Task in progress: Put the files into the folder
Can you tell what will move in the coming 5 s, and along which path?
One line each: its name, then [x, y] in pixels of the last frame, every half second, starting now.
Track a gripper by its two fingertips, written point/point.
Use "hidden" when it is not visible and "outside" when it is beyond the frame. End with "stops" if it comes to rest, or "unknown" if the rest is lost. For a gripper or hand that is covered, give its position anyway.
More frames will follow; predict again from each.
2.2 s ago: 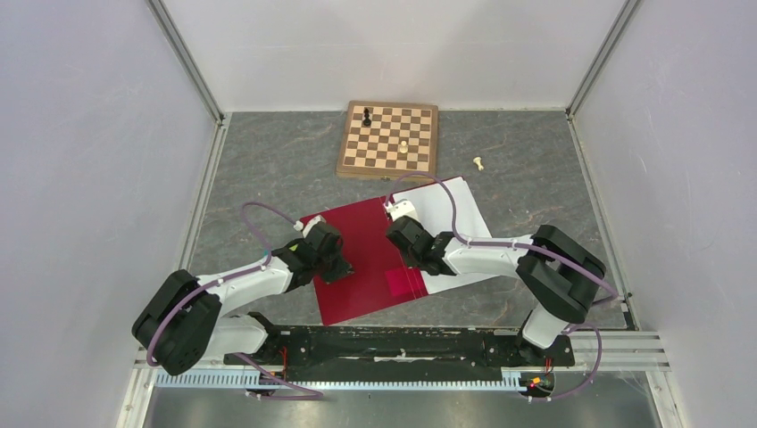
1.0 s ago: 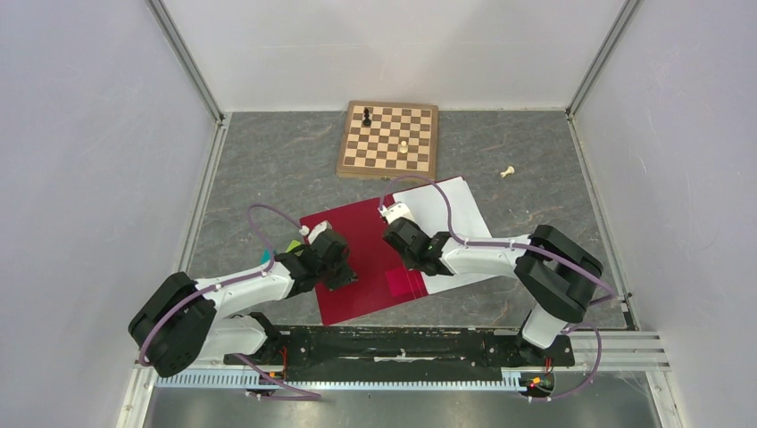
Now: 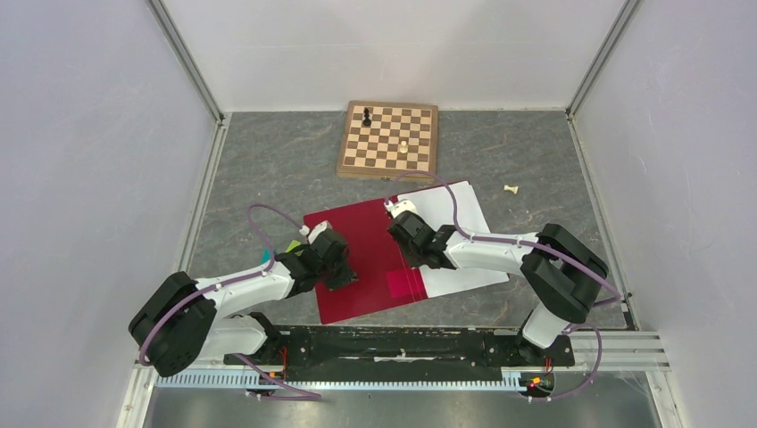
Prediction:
white chess piece: [511, 189] [507, 196] [499, 199] [493, 200] [487, 200] [485, 200] [489, 200] [494, 201] [498, 199] stops
robot's left gripper: [356, 277]/[356, 277] [356, 277]/[356, 277] [356, 277]/[356, 277] [357, 277]/[357, 277] [360, 275]/[360, 275] [361, 275]/[361, 275] [360, 275]/[360, 275] [350, 273]/[354, 272] [315, 248]/[337, 238] [314, 259]/[336, 248] [299, 253]/[324, 241]
robot's right gripper: [414, 256]/[414, 256] [416, 256]/[416, 256] [415, 257]/[415, 257] [414, 259]/[414, 259] [414, 260]/[414, 260] [413, 258]/[413, 258] [415, 259]/[415, 259] [414, 255]/[428, 248] [405, 249]/[424, 240] [414, 245]/[417, 244] [414, 243]/[416, 242]

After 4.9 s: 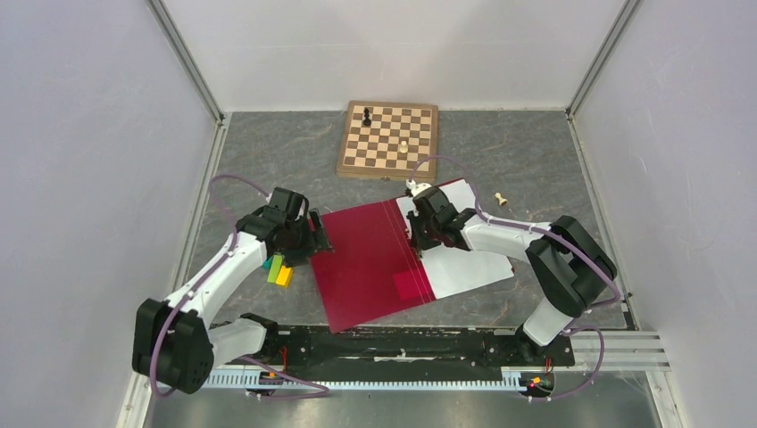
white paper sheets: [453, 239] [452, 239] [450, 240] [441, 245] [430, 250] [413, 255] [410, 257] [407, 259] [404, 261] stops
robot's left gripper: [308, 260]/[332, 248] [289, 251]/[314, 238] [284, 250]/[290, 244] [315, 252]/[320, 247] [326, 241]/[334, 236] [335, 240]/[343, 235] [349, 244]/[359, 240] [372, 244]/[381, 241] [378, 257]/[387, 255] [374, 257]/[385, 255] [369, 214]/[394, 212]
robot's right gripper: [414, 244]/[416, 243] [414, 242]/[416, 242] [411, 242]/[414, 242] [404, 244]/[407, 244] [385, 249]/[388, 249] [364, 253]/[372, 254] [373, 242]/[387, 242] [420, 224]/[445, 226] [437, 244]/[464, 244] [440, 253]/[468, 252] [434, 233]/[466, 232]

